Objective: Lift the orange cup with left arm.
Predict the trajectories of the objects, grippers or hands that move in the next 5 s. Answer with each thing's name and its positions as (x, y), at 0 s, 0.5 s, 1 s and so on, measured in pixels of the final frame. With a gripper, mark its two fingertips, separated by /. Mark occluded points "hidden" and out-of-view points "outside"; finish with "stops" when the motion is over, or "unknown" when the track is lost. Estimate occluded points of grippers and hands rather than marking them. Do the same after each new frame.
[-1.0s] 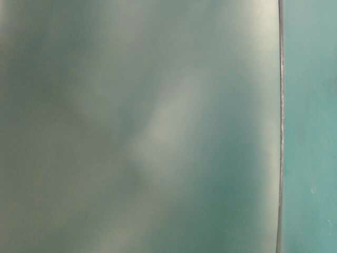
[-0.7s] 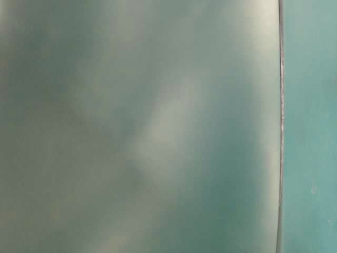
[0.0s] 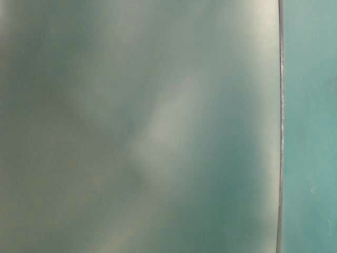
black robot gripper: outside (223, 186)/(243, 221) (328, 168)/(335, 216) outside outside outside outside outside outside outside outside

